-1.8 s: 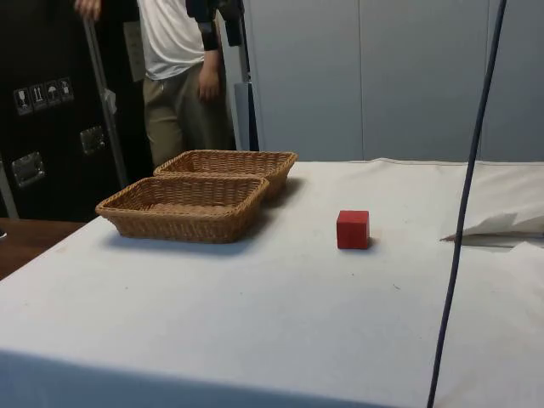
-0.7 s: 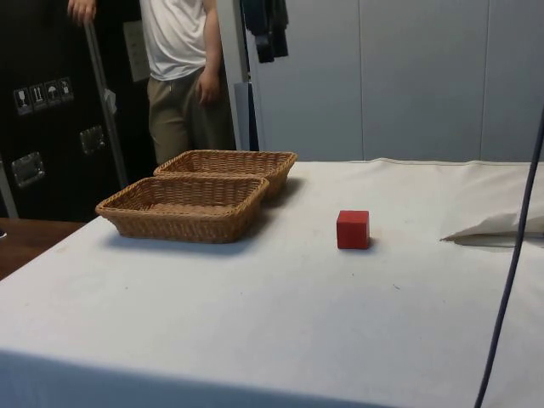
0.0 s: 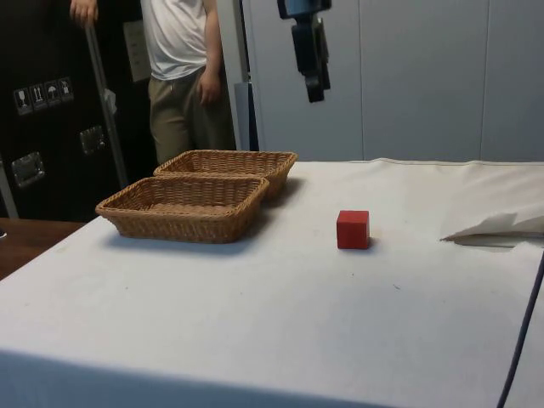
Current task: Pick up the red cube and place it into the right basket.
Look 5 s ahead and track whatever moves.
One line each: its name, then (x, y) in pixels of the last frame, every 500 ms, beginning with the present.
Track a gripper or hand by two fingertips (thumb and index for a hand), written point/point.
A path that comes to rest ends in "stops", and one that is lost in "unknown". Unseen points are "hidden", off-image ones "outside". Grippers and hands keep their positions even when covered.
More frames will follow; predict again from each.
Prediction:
black robot gripper: (316, 100)/(324, 88) (342, 133)/(348, 119) (348, 161)/(356, 146) (348, 180)/(359, 162) (345, 199)/(356, 178) (344, 215)/(357, 193) (344, 229)/(357, 207) (344, 240)/(356, 217) (344, 243)/(357, 220) (346, 242)/(356, 224) (345, 241)/(354, 224)
human hand on the left: (96, 20)/(89, 25) (98, 20)/(92, 26) (99, 22)/(93, 28) (104, 23)/(99, 31) (106, 24)/(102, 32) stops

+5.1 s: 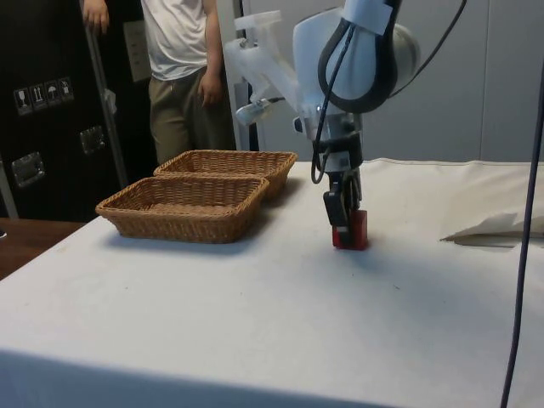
red cube: (350, 229) (345, 209) (339, 183) (326, 155) (309, 141) (296, 135) (286, 131) (271, 134) (257, 137) (249, 149) (244, 160)
black robot gripper: (345, 241)/(354, 224) (340, 220)/(348, 204) (334, 194)/(342, 178) (321, 165)/(330, 150) (303, 151)/(313, 136) (291, 145)/(301, 131) (281, 140)/(291, 127) (266, 142)/(276, 130) (252, 145)/(262, 133) (243, 156)/(254, 145) (238, 167)/(251, 155)

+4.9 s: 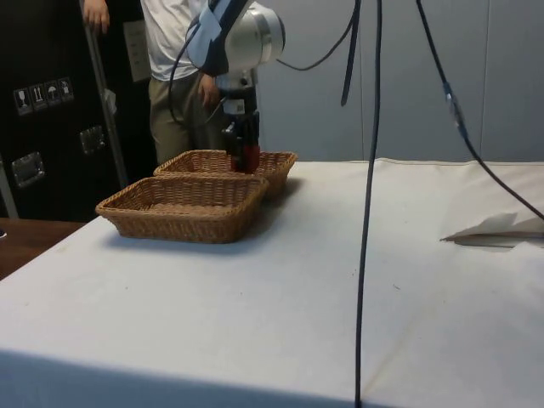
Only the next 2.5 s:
red cube: (245, 158) (241, 169) stops
black robot gripper: (239, 166)/(250, 154) (236, 170)/(253, 157) (227, 158)/(246, 146) (218, 146)/(240, 134) (199, 142)/(222, 127) (183, 139)/(206, 123)

